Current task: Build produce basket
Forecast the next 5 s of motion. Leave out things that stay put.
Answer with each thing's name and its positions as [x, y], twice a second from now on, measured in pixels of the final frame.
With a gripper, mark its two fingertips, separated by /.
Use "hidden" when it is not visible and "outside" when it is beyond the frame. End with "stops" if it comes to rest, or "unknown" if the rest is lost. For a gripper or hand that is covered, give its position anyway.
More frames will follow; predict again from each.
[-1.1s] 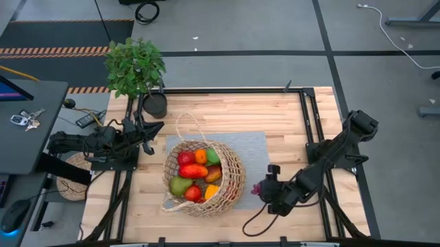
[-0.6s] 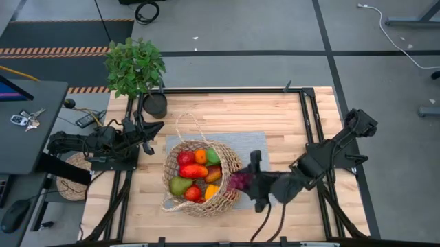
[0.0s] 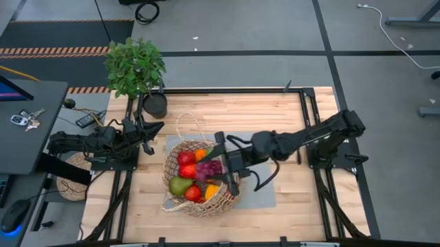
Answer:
purple grape bunch: [208, 169] [201, 168] [195, 167] [189, 165] [191, 162] stops
left gripper: [164, 123]/[164, 124] [165, 123]/[165, 124] [165, 123]/[165, 124] [165, 123]/[165, 124] [165, 123]/[165, 124] [165, 123]/[165, 124] [166, 126]/[166, 127] [171, 141]/[171, 143] [173, 150]/[173, 152] stops
right gripper: [198, 162]/[205, 178] [191, 162]/[195, 183] [185, 161]/[186, 187] [184, 159]/[182, 188] [204, 150]/[203, 174] [225, 140]/[223, 161] [249, 138]/[248, 156] [264, 127]/[264, 141] [270, 122]/[271, 136] stops

